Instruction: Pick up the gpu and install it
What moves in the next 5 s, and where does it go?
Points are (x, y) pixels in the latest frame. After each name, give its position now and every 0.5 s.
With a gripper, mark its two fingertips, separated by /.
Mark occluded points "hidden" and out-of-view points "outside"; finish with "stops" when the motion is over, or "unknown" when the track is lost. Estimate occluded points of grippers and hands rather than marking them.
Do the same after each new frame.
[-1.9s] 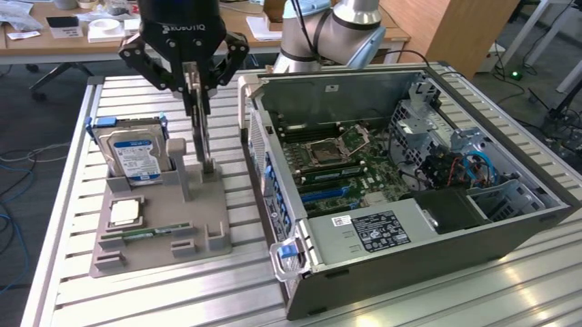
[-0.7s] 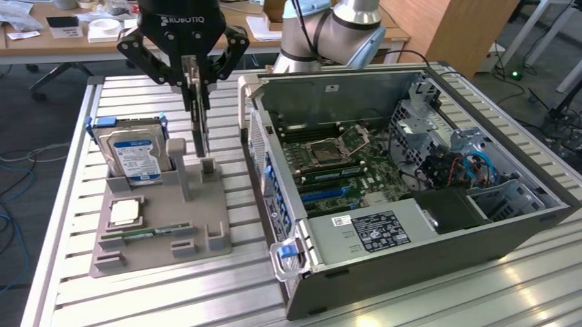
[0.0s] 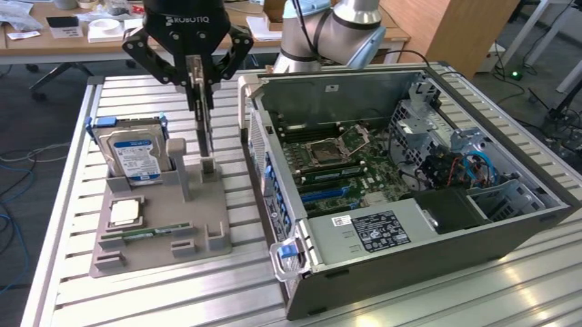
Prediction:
graphics card: (201, 111) (209, 109) (219, 108) (231, 106) (244, 104) (256, 103) (267, 101) (279, 100) (291, 98) (302, 97) (313, 95)
gripper: (208, 108)/(195, 109) (214, 107)/(201, 108) (223, 106)/(210, 107) (235, 105)/(222, 106) (246, 103)/(234, 104) (258, 102)/(246, 103) (268, 101)/(257, 101) (279, 99)/(268, 100) (290, 98)/(279, 99) (300, 97)/(289, 97) (310, 95)/(300, 96)

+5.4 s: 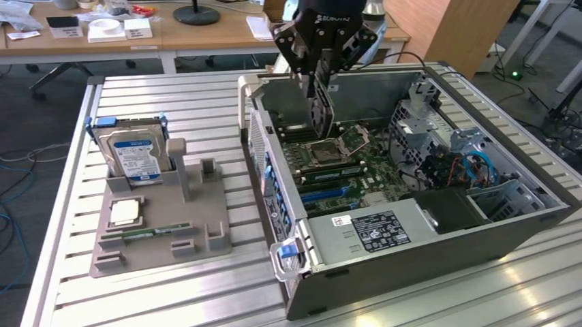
graphics card: (321, 94) (330, 93) (339, 92) (348, 91) (357, 89) (366, 88) (374, 87) (381, 87) (388, 86) (395, 85) (402, 84)
gripper: (318, 94)/(307, 95) (327, 93)/(316, 94) (335, 92)/(325, 93) (345, 91)/(335, 92) (354, 90)/(344, 91) (363, 89)/(354, 90) (372, 88)/(362, 89) (380, 88)/(370, 88) (387, 87)/(377, 87) (394, 86)/(385, 86) (402, 85)/(393, 85)

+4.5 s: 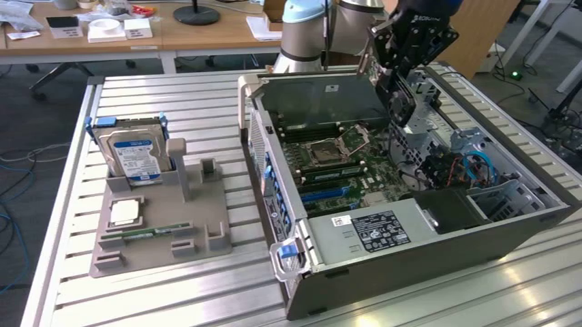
graphics card: (395, 85) (402, 84) (408, 83) (411, 83) (414, 83) stops
gripper: (394, 86)/(385, 86) (402, 85)/(393, 85) (409, 84)/(401, 84) (415, 83)/(407, 84) (416, 83)/(407, 84) stops

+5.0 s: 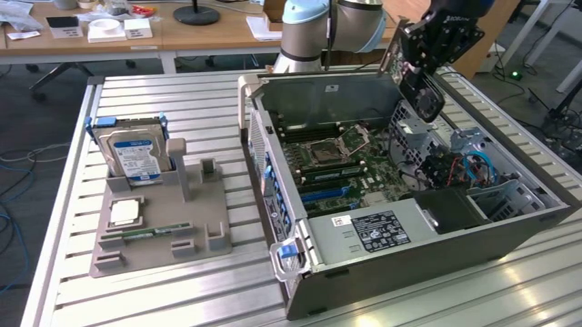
graphics card: (417, 82) (416, 81) (415, 81) (413, 81) (412, 82) (411, 82) (409, 82) (408, 83) (406, 83) stops

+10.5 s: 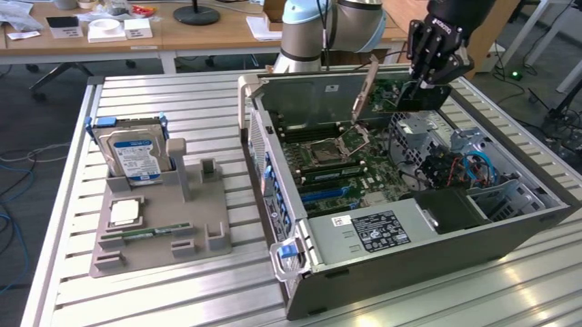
graphics card: (406, 94) (403, 95) (400, 97) (397, 99) (395, 101) (389, 105) (383, 110) (378, 114) (374, 118) (369, 121) (364, 125)
gripper: (410, 92)/(414, 98) (407, 92)/(412, 98) (406, 93)/(410, 99) (403, 95)/(407, 101) (399, 98)/(404, 104) (394, 103)/(398, 109) (389, 108)/(393, 114) (383, 112)/(387, 118) (378, 116)/(382, 122) (372, 120)/(377, 126) (368, 123)/(372, 129)

